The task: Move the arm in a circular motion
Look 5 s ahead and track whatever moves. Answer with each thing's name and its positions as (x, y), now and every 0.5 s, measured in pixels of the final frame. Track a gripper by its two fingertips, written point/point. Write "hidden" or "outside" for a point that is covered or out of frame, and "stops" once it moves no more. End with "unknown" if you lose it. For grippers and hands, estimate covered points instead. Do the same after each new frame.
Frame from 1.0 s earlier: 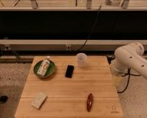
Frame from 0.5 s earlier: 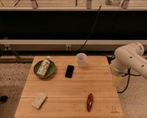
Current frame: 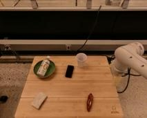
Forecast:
robot's right gripper: (114, 85)/(109, 68) (114, 85)/(109, 68) (111, 80)/(107, 65) (107, 76)/(102, 61) (100, 75)/(95, 60) (91, 73)/(85, 59) (85, 74)/(78, 60) (80, 77)/(72, 63) (78, 78)/(70, 64) (80, 80)/(72, 65) (83, 82)/(74, 67)

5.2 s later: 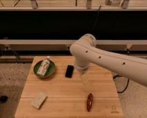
robot's right gripper: (85, 84)/(75, 69) (89, 86)/(79, 71) (95, 88)/(84, 72) (102, 90)/(90, 73) (104, 90)/(93, 73) (110, 88)/(99, 72) (112, 86)/(101, 71) (110, 84)/(100, 69) (107, 82)/(96, 68) (102, 79)/(91, 65) (98, 78)/(87, 65)

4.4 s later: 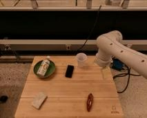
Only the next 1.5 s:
robot's right gripper: (103, 79)/(93, 66) (99, 78)/(88, 65) (95, 77)/(83, 65) (92, 78)/(80, 66)

